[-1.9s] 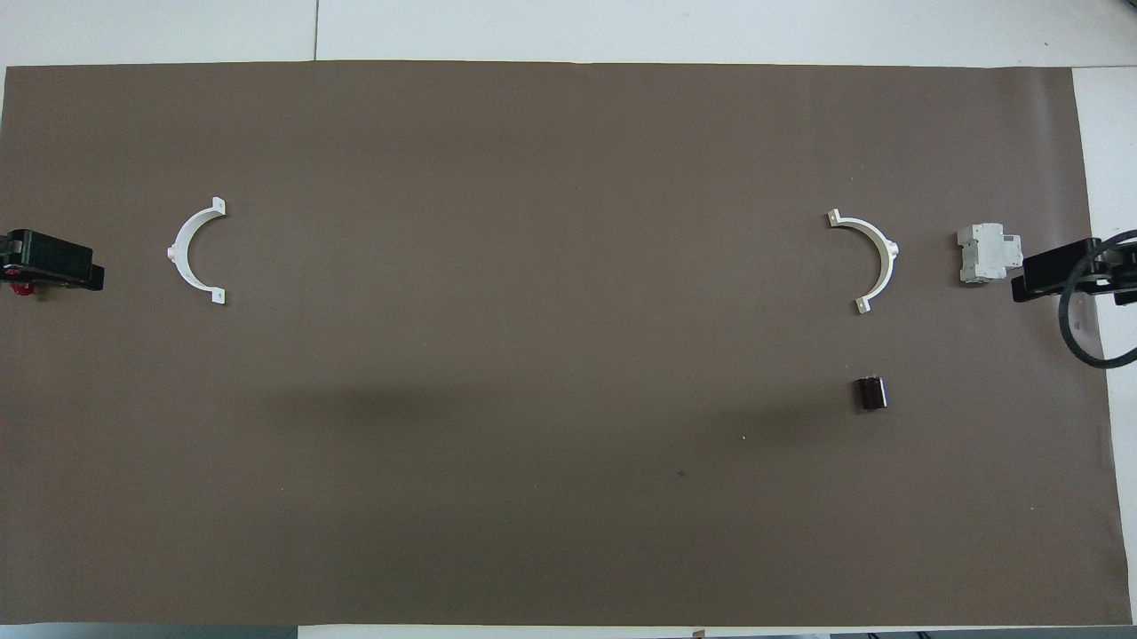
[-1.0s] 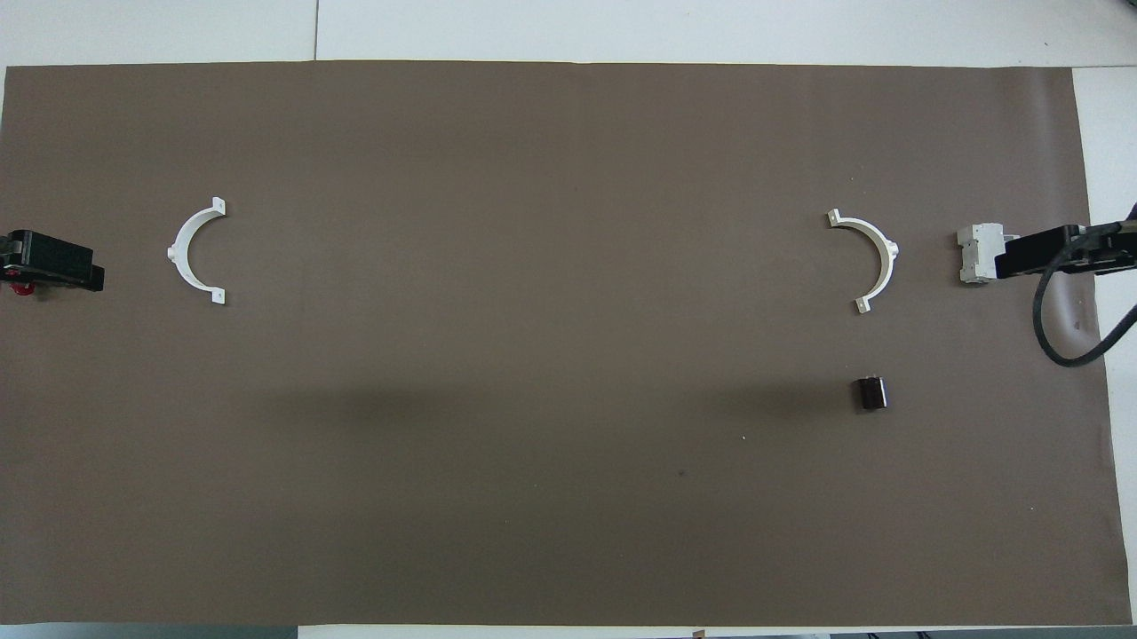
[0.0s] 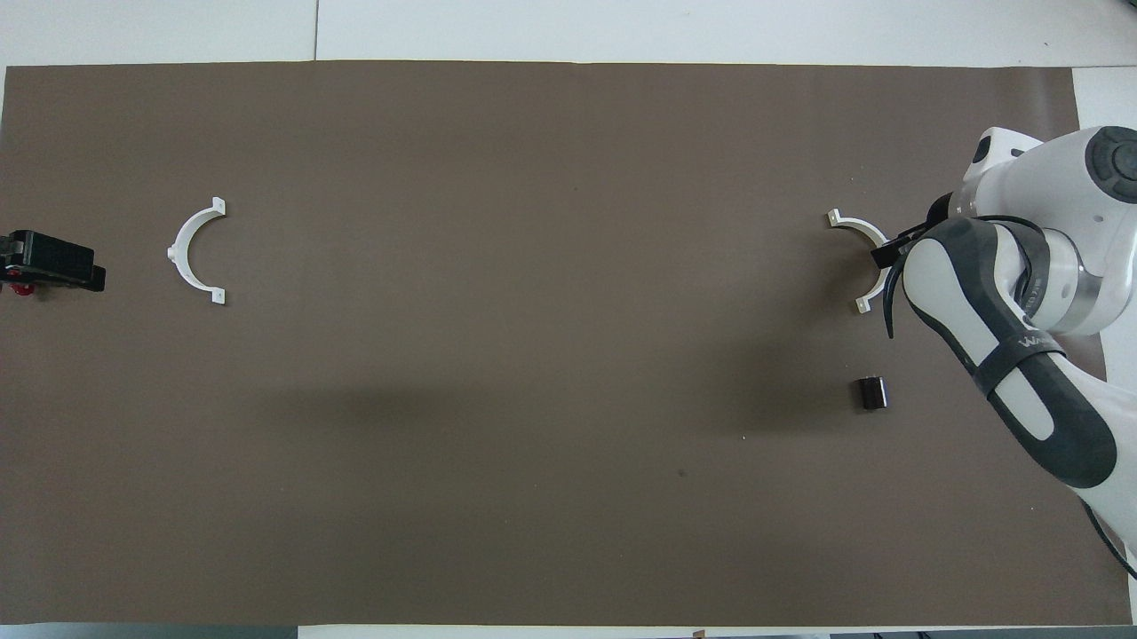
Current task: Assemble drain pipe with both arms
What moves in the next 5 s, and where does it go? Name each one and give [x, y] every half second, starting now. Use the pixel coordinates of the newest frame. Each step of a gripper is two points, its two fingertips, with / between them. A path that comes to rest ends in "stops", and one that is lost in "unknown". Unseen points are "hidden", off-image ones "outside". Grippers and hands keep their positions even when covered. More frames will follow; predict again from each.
white half-ring pipe clamp: [865, 259] [865, 259] [865, 259] [851, 256] [691, 259] [596, 262] [590, 269] stops
robot's left gripper: [92, 279]/outside [92, 279]/outside [92, 279]/outside [92, 279]/outside [92, 279]/outside [92, 279]/outside [92, 279]/outside [92, 260]/outside [133, 256]/[50, 259] [167, 241]/[94, 245] [184, 235]/[117, 240]
robot's right gripper: [928, 230]/[878, 255] [907, 228]/[866, 248] [896, 239]/[872, 250] [879, 238]/[867, 242] [705, 230]/[691, 232] [613, 263]/[599, 265] [615, 261]/[602, 263] [617, 262]/[597, 266] [668, 224]/[604, 235] [822, 205]/[742, 206] [918, 238]/[825, 240]

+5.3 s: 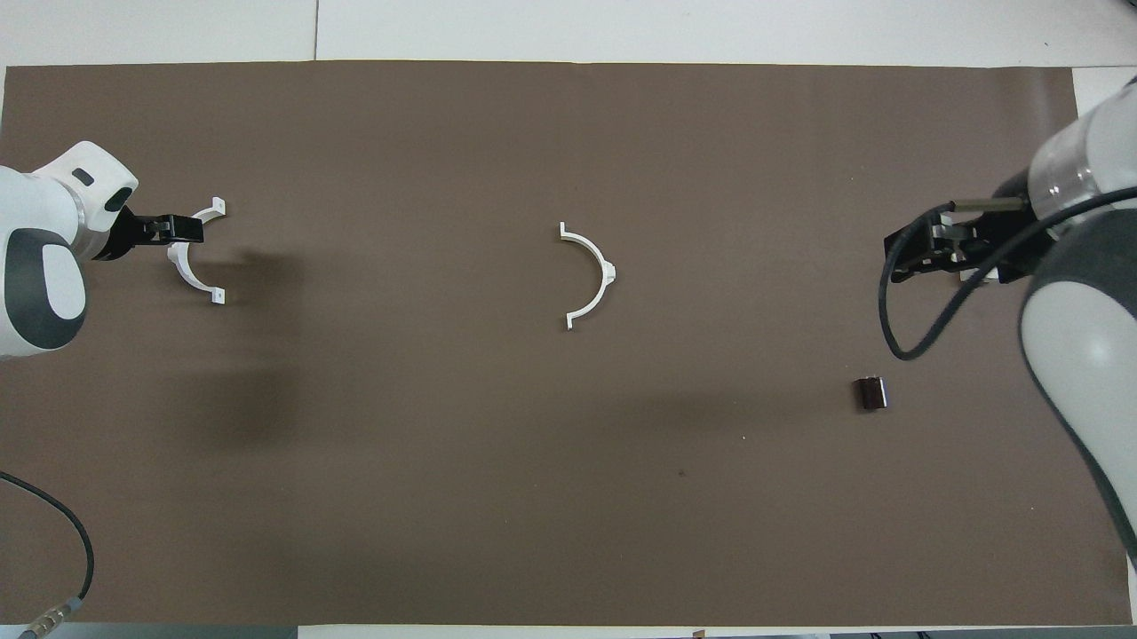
white half-ring pipe clamp: [197, 250] [197, 250] [197, 250] [197, 249] [201, 242] [282, 219] [408, 210] [490, 223] [519, 243] [532, 261] [536, 269]
robot's left gripper: [193, 233]/[128, 238] [191, 241]/[141, 246] [187, 241]/[147, 245] [181, 246]/[164, 248] [177, 243]/[164, 245] [257, 216]/[242, 219] [394, 214]/[380, 217] [476, 235]/[463, 238] [497, 246]/[483, 248] [510, 265]/[496, 266] [512, 268]/[499, 269]
robot's right gripper: [998, 270]/[897, 269] [1079, 298]/[978, 297] [1113, 290]/[1012, 283] [1133, 287]/[1031, 280] outside/[1039, 287] stops

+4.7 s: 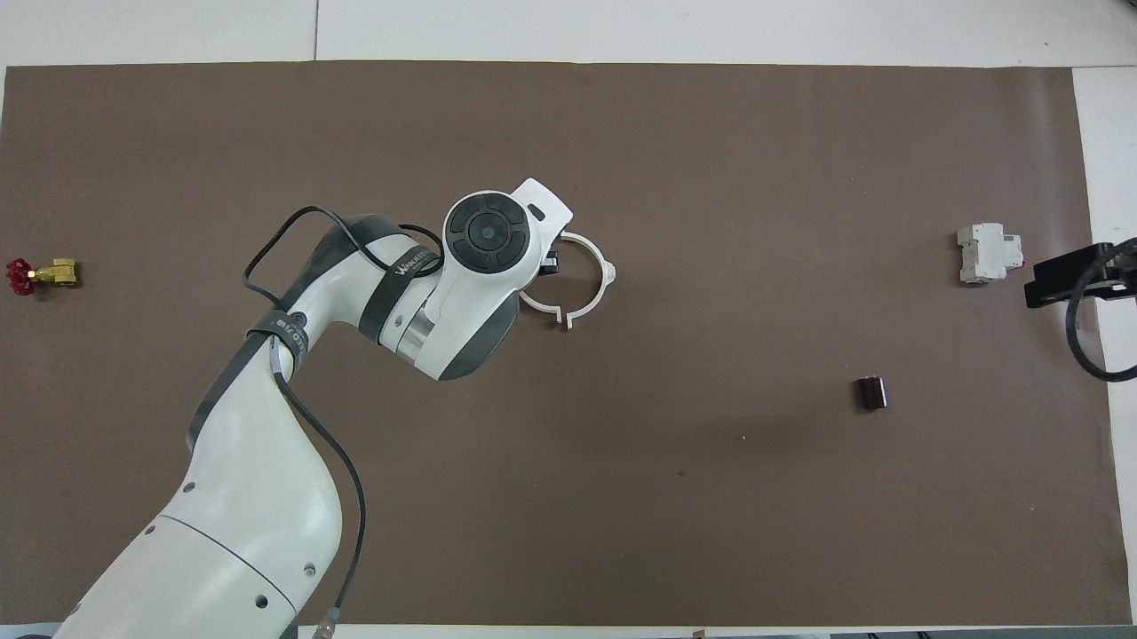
robot's left gripper: [514, 269]/[501, 270] [516, 270]/[503, 270] [518, 275]/[505, 276] [526, 278]/[513, 278] [524, 275]/[511, 275] [527, 271]/[514, 271] [527, 271]/[512, 271] [549, 269]/[488, 271] [497, 238]/[433, 246] [374, 202]/[304, 216] [253, 204]/[177, 215]

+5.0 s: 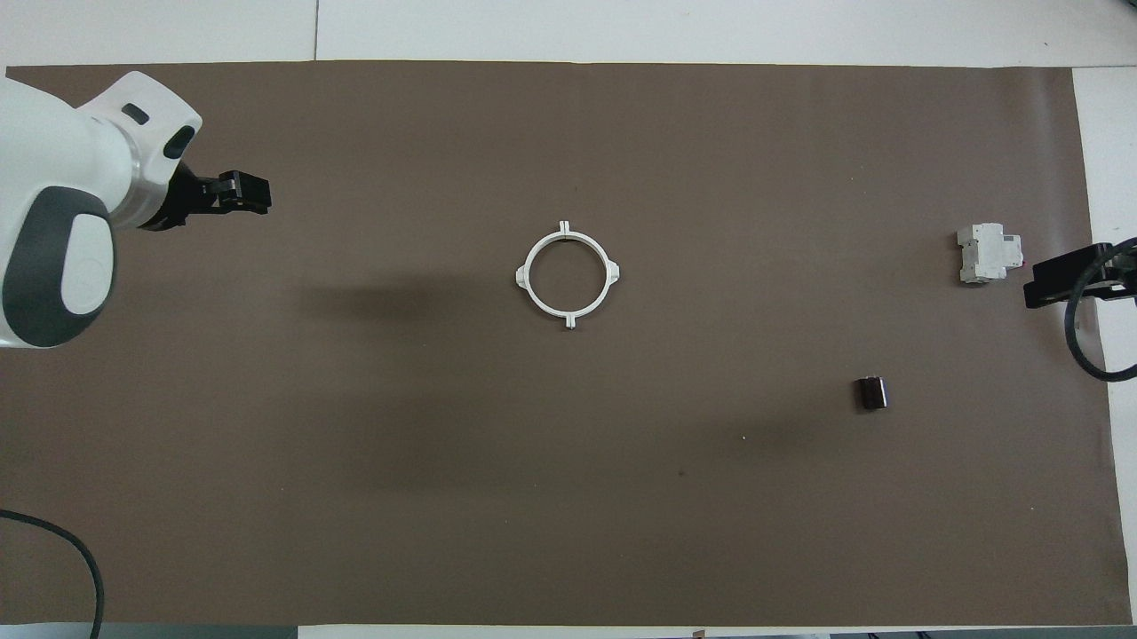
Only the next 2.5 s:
robot's left gripper: [257, 203]/[181, 214] [153, 231]/[65, 245] [91, 249]/outside [64, 255]/outside [66, 267]/outside [64, 268]/outside

